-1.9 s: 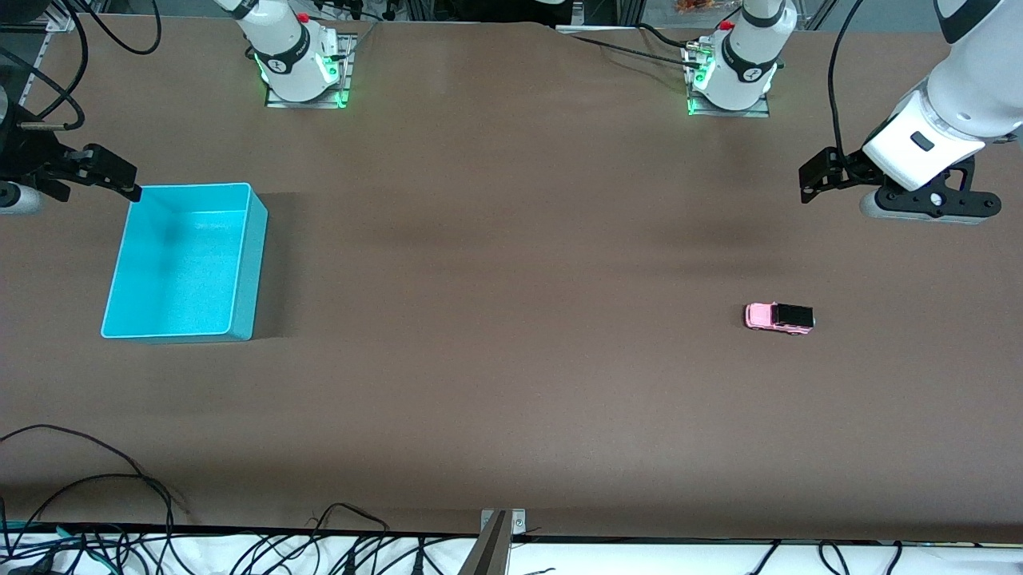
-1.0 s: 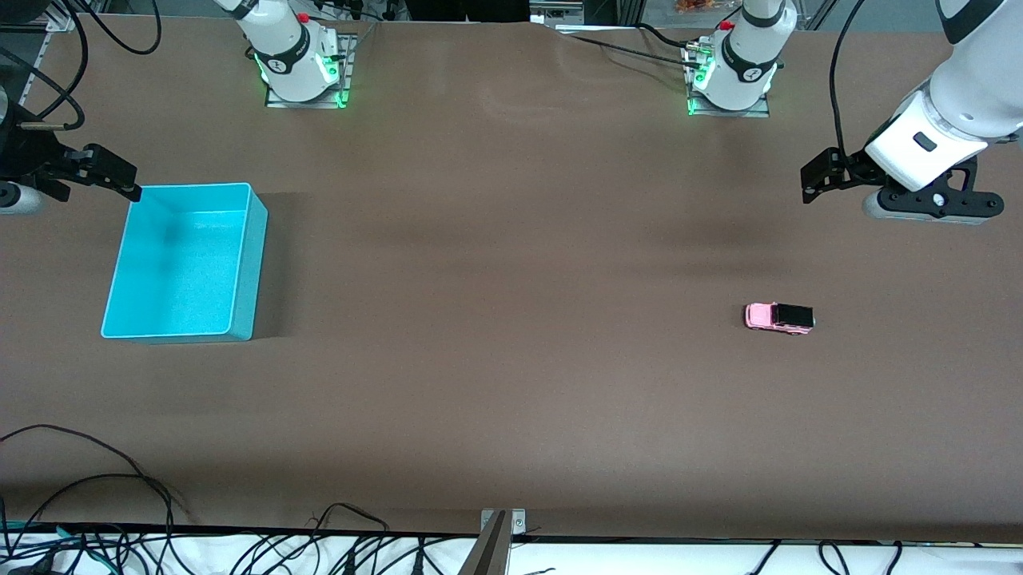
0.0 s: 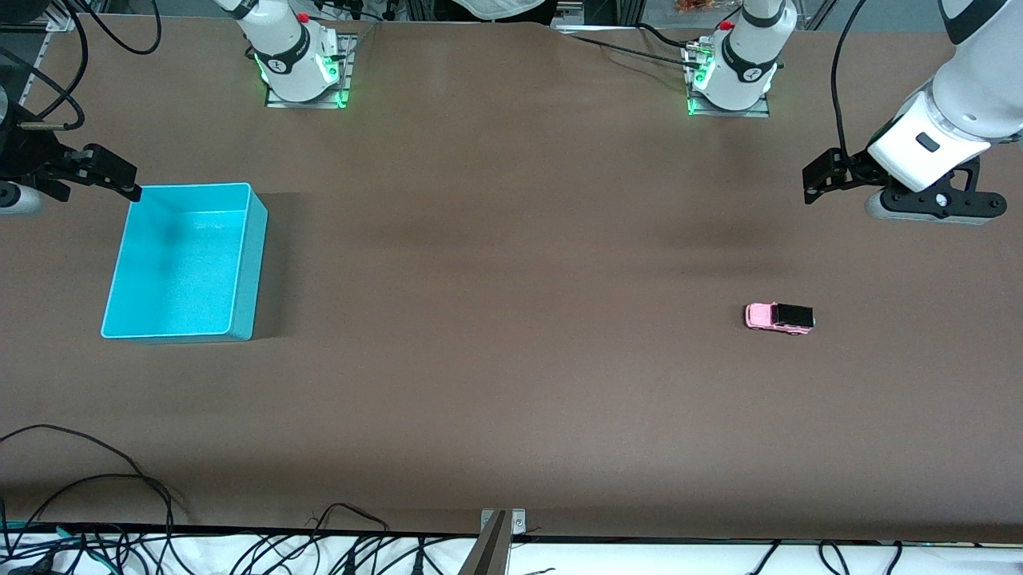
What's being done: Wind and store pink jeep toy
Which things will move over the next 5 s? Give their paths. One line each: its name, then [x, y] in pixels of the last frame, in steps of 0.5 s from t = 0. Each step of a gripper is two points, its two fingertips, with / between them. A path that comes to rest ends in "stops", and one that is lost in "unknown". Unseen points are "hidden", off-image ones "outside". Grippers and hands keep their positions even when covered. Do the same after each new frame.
robot's left gripper: [809, 197]/[872, 201] [810, 197]/[872, 201] [810, 197]/[872, 201] [812, 196]/[875, 203] [842, 200]/[900, 228] [847, 212]/[893, 253] [841, 257]/[866, 305] [812, 275]/[825, 320] [798, 293]/[805, 334] [787, 296]/[793, 335] [783, 305]/[787, 328]

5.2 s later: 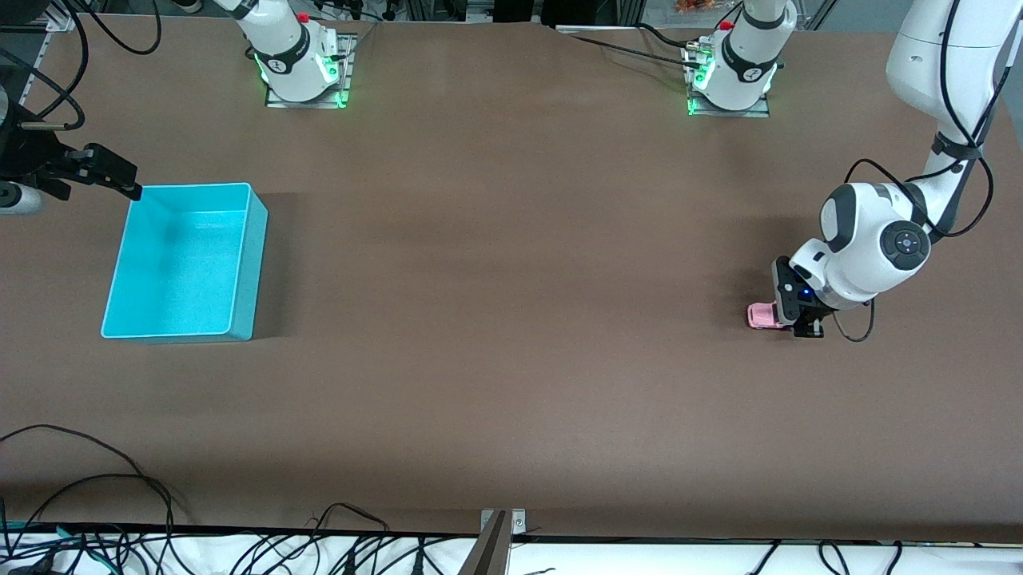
pink toy jeep: [782, 318] [792, 317] [807, 316] [842, 315] [871, 313] [882, 311] [883, 311] [878, 311] [846, 311] [803, 311] [700, 311]
robot's left gripper: [786, 306]/[789, 327] [790, 306]/[793, 327] [810, 304]/[816, 325] [847, 303]/[852, 324] [876, 302]/[882, 323] [886, 301]/[893, 322] [888, 301]/[894, 322] [888, 297]/[896, 323] [913, 291]/[925, 332] [941, 282]/[964, 326] [934, 270]/[966, 310]

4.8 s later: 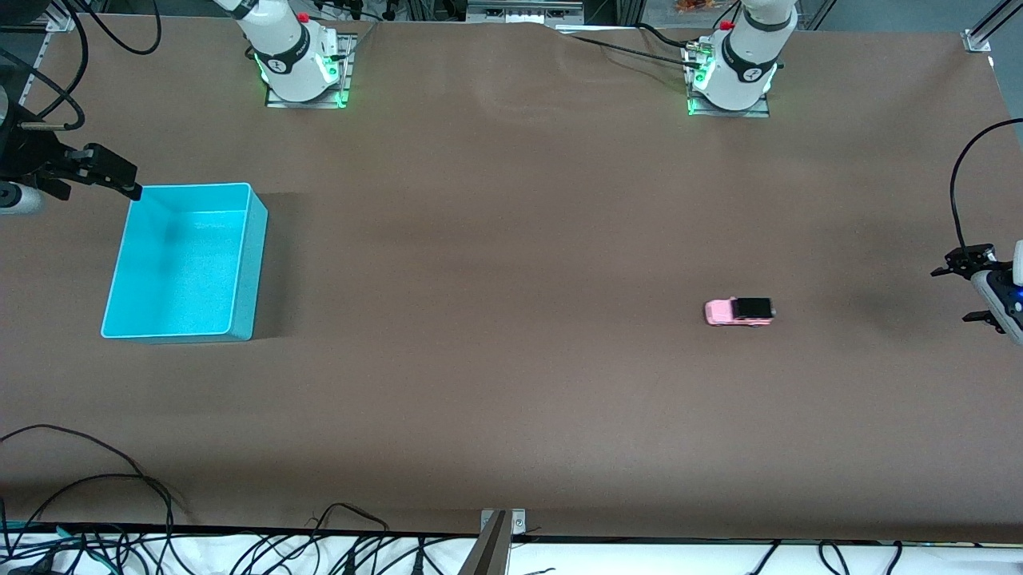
pink toy jeep: [740, 311] [614, 311] [475, 310] [336, 307] [288, 305] stops
robot's left gripper: [937, 273]/[966, 314] [922, 245]/[961, 285] [873, 213]/[924, 244] [860, 211]/[917, 235] [864, 209]/[922, 233] [873, 220]/[937, 241] [856, 208]/[921, 222] [851, 205]/[914, 219] [842, 199]/[906, 205] stops
robot's right gripper: [70, 193]/[135, 194] [70, 193]/[135, 194] [70, 193]/[135, 194] [70, 193]/[135, 194] [70, 193]/[135, 194] [81, 199]/[145, 198] [131, 238]/[185, 209] [190, 290]/[214, 243] [234, 322]/[242, 276] [260, 324]/[266, 281] [271, 324]/[279, 284]

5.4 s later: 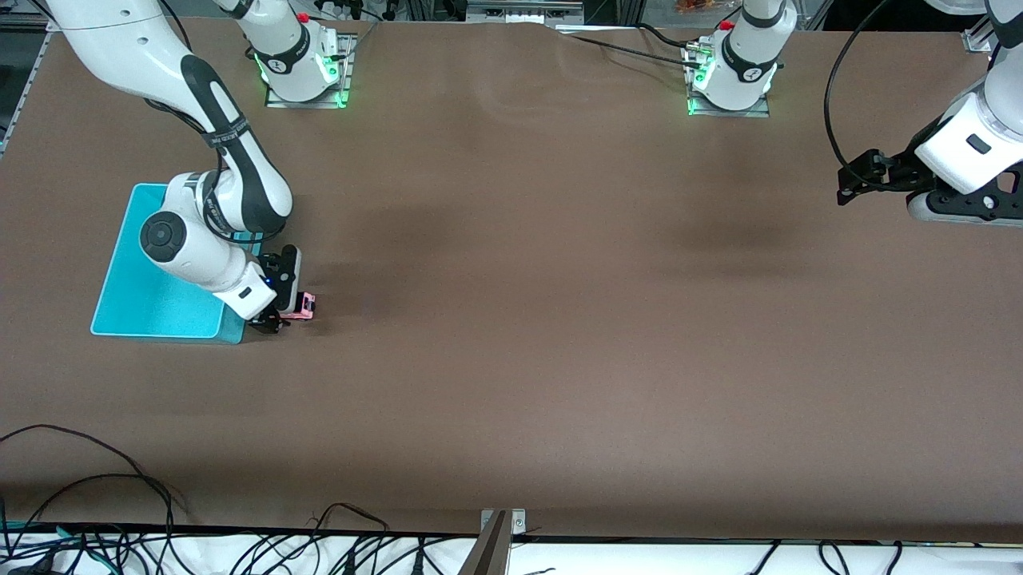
pink toy jeep: [283, 305] [279, 305] [267, 299] [222, 270] [189, 238] [189, 220] [197, 221] stops
robot's right gripper: [283, 323]/[289, 284] [287, 316]/[289, 294] [273, 314]/[276, 292] [219, 281]/[224, 256] [184, 249]/[191, 225] [190, 228]/[196, 206] [194, 232]/[200, 211] [201, 240]/[208, 215] [174, 261]/[183, 219] [146, 262]/[171, 219] [114, 238]/[164, 216]

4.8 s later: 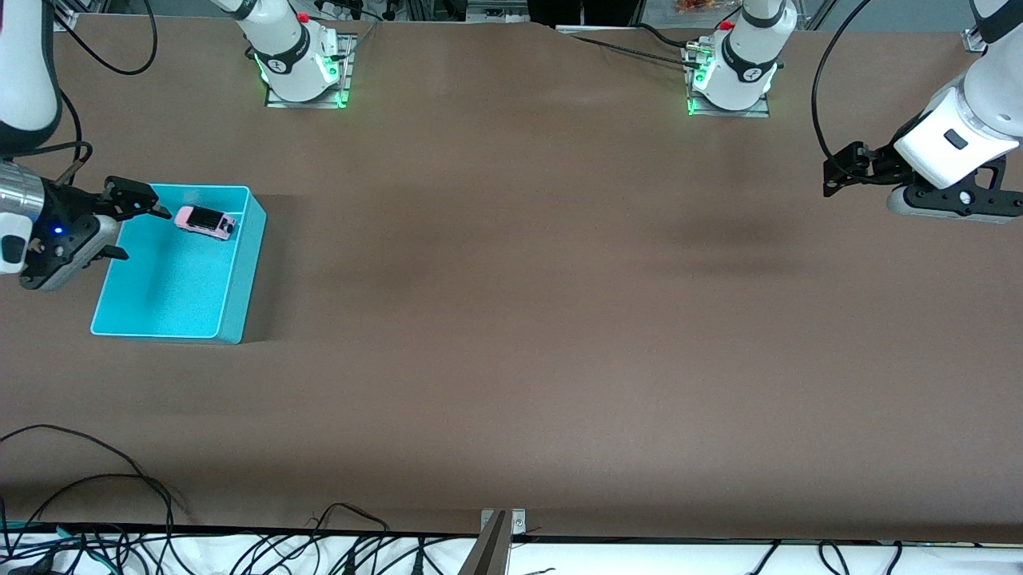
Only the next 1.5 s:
robot's right gripper: [125, 251]/[165, 215] [87, 232]/[145, 221] [67, 210]/[135, 211] [78, 153]/[141, 151]

